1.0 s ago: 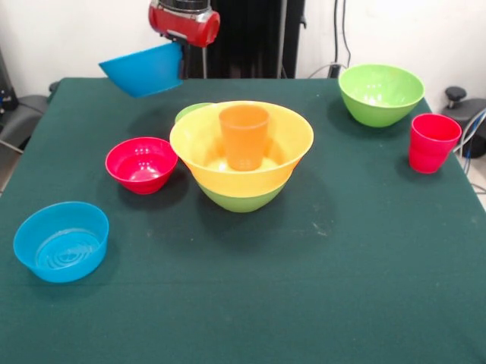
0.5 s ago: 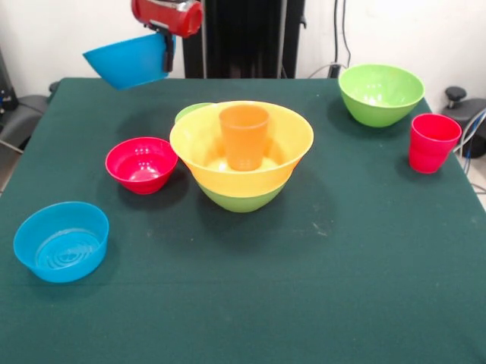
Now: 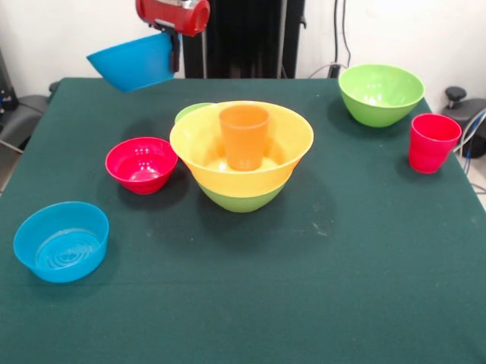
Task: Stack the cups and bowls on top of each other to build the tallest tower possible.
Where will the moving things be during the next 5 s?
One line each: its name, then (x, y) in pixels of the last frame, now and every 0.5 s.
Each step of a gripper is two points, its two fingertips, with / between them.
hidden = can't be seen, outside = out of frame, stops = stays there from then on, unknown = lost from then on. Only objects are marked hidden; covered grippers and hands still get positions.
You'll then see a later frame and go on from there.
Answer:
blue bowl: (135, 62) (142, 67) (144, 69) (144, 69) (144, 69) (162, 67) (179, 67) (174, 77) (164, 93) (157, 93) (157, 80)
gripper: (169, 69)/(169, 69) (177, 74)/(177, 74) (179, 76)/(179, 76) (179, 76)/(179, 76) (179, 76)/(179, 76) (204, 72)/(204, 72) (221, 73)/(221, 73) (213, 85)/(213, 85) (204, 99)/(204, 99) (198, 99)/(198, 99) (197, 87)/(197, 87)

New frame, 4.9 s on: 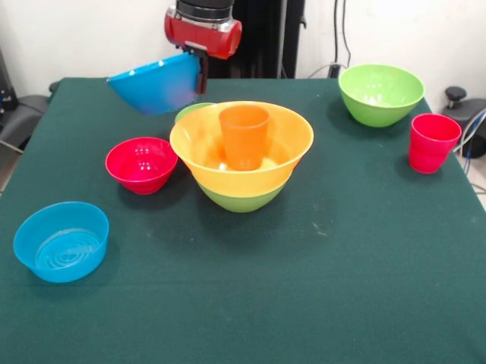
blue bowl: (156, 83) (157, 50) (160, 52) (178, 58) (196, 65) (209, 89) (210, 90) (209, 91) (210, 90) (227, 80) (224, 87)
gripper: (197, 90)/(197, 90) (196, 60)/(196, 60) (201, 65)/(201, 65) (222, 69)/(222, 69) (240, 77)/(240, 77) (252, 102)/(252, 102) (251, 105)/(251, 105) (254, 105)/(250, 104) (276, 108)/(251, 97) (285, 80)/(259, 70) (287, 65)/(260, 55)

